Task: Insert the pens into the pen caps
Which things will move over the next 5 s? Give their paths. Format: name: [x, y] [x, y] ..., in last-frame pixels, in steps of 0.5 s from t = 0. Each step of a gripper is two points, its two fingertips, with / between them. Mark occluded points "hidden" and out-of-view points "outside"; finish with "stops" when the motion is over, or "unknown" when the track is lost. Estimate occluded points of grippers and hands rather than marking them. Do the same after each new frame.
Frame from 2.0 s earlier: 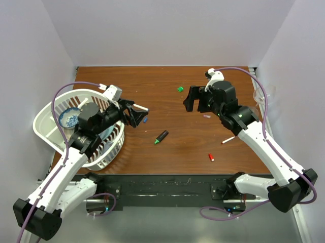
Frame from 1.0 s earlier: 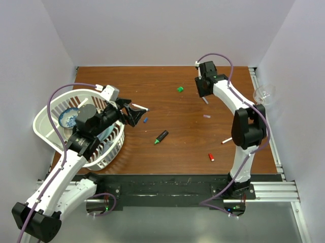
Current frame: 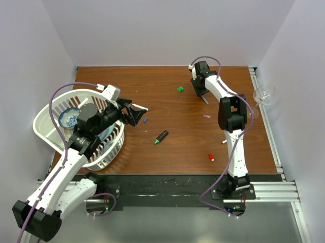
purple pen: [203, 98] [201, 99] [187, 97] [174, 103] [167, 108] [161, 110] [152, 113] [141, 117] stops
robot's left gripper: [132, 101]/[145, 109] [132, 102]/[146, 110] [139, 106]/[150, 113] [161, 112]/[166, 118] [164, 112]/[168, 117] [168, 114]/[168, 114] [154, 116]/[154, 116] [143, 120]/[143, 120] stops
robot's right gripper: [199, 95]/[202, 94] [200, 97]/[201, 97] [188, 93]/[189, 93] [172, 100]/[172, 100] [167, 103]/[168, 103] [163, 105]/[165, 105] [179, 100]/[188, 98] [205, 105]/[211, 110] [207, 109]/[211, 116] [210, 111]/[212, 118] [209, 114]/[211, 120]

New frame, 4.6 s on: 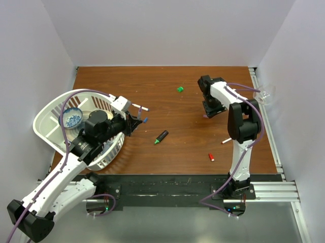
purple pen: [139, 117] [139, 117] [140, 118] [140, 118] [148, 122] [156, 123] [156, 124] [157, 127] [159, 130] [158, 130] [156, 129]
purple pen cap: [207, 116] [207, 118] [206, 121] [206, 125] [189, 116] [171, 105] [160, 105] [160, 110] [162, 116] [161, 118] [158, 117]
robot's left gripper: [141, 119]/[141, 120] [141, 121]/[142, 121] [141, 121]/[142, 121] [142, 121]/[142, 121] [153, 127]/[153, 127] [159, 127]/[159, 127] [160, 128]/[160, 128] [161, 129]/[161, 129] [161, 132]/[162, 132] [163, 134]/[163, 135] [160, 133]/[160, 134]
robot's right gripper: [209, 111]/[211, 117] [209, 116]/[211, 121] [210, 119]/[211, 120] [206, 123]/[208, 124] [188, 110]/[189, 110] [172, 100]/[173, 100] [159, 100]/[159, 100] [158, 103]/[158, 103] [161, 111]/[161, 110] [162, 118]/[163, 118] [163, 125]/[166, 123]

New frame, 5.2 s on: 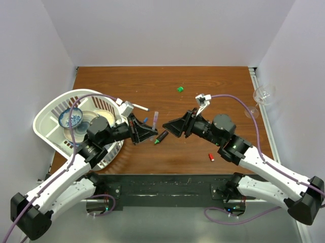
purple pen: [154, 128] [151, 130] [151, 130] [152, 130] [153, 129] [150, 125] [160, 113] [181, 118] [196, 125] stops
purple pen cap: [156, 116] [153, 119] [152, 120] [153, 120] [154, 120] [151, 115] [160, 104] [181, 109] [196, 117] stops
robot's left gripper: [157, 131]/[157, 131] [154, 134]/[154, 134] [154, 134]/[154, 134] [155, 133]/[155, 134] [157, 131]/[157, 132] [155, 129]/[155, 130] [140, 117]/[149, 127] [129, 117]/[142, 127] [124, 116]/[138, 126] stops
robot's right gripper: [163, 125]/[168, 123] [156, 116]/[162, 113] [150, 118]/[155, 116] [152, 119]/[153, 119] [153, 120]/[153, 120] [151, 117]/[151, 117] [154, 96]/[154, 96] [184, 107]/[184, 107] [196, 115]/[197, 115] [195, 116]/[199, 116] [194, 113]/[200, 113]

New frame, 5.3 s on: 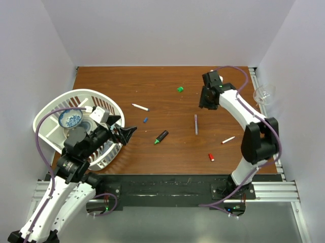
white pen with red tip: [228, 140] [228, 140] [228, 140] [228, 139] [216, 133] [184, 120] [169, 117] [160, 115] [158, 118] [146, 117] [140, 118]
robot's left gripper: [121, 116]/[136, 126] [122, 117]/[136, 127] [122, 117]/[137, 128] [122, 117]/[137, 128] [126, 118]/[139, 128] [146, 117]/[153, 124] [158, 119]/[161, 124] [162, 121]/[162, 121] [160, 124]/[160, 124] [148, 121]/[148, 121] [139, 123]/[139, 123]
robot's right gripper: [203, 107]/[209, 108] [227, 129]/[230, 131] [230, 135]/[233, 137] [230, 138]/[232, 140] [226, 134]/[226, 134] [181, 115]/[181, 115] [163, 111]/[163, 111] [159, 112]/[159, 112] [169, 116]/[175, 118] [199, 143]/[202, 146] [209, 155]/[211, 157]

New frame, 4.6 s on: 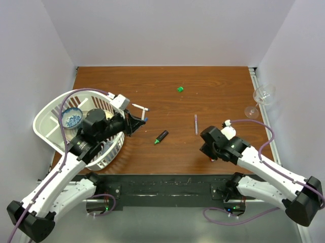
red pen cap: [211, 157] hidden hidden hidden hidden hidden hidden hidden hidden hidden [206, 139]
robot's left gripper: [144, 121]/[144, 121] [139, 123]/[139, 123] stops
robot's right gripper: [202, 149]/[205, 151] [210, 154]/[212, 157] [211, 155]/[214, 158] [210, 154]/[213, 156] [208, 156]/[211, 158] [215, 155]/[217, 157] [217, 146]/[222, 150] [216, 147]/[220, 152] [216, 147]/[220, 152] [217, 148]/[220, 152] [218, 149]/[218, 149]

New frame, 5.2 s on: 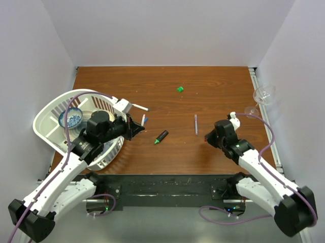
white pen with red tip: [143, 122] [153, 126] [156, 127] [156, 127] [157, 130] [159, 134] [160, 137] [159, 139] [162, 132] [185, 117] [187, 122]
red pen cap: [206, 139] [177, 112] [161, 109] [157, 111] [158, 116] [161, 122] [163, 127] [163, 130] [166, 124] [188, 108] [188, 114]
robot's left gripper: [143, 127]/[143, 127] [155, 131]/[155, 131] [157, 131]/[157, 131] [157, 131]/[157, 131] [158, 132]/[158, 132] [159, 138]/[159, 138] [160, 140]/[160, 140] [159, 143]/[159, 143] [161, 136]/[162, 137] [147, 119]/[157, 128] [134, 120]/[148, 129]
robot's right gripper: [207, 137]/[207, 137] [174, 111]/[174, 111] [159, 108]/[159, 108] [156, 108]/[156, 108] [157, 115]/[157, 115] [160, 124]/[160, 123] [162, 128]/[162, 128] [161, 132]/[161, 132] [165, 124]/[166, 124] [190, 105]/[190, 105] [188, 112]/[188, 112]

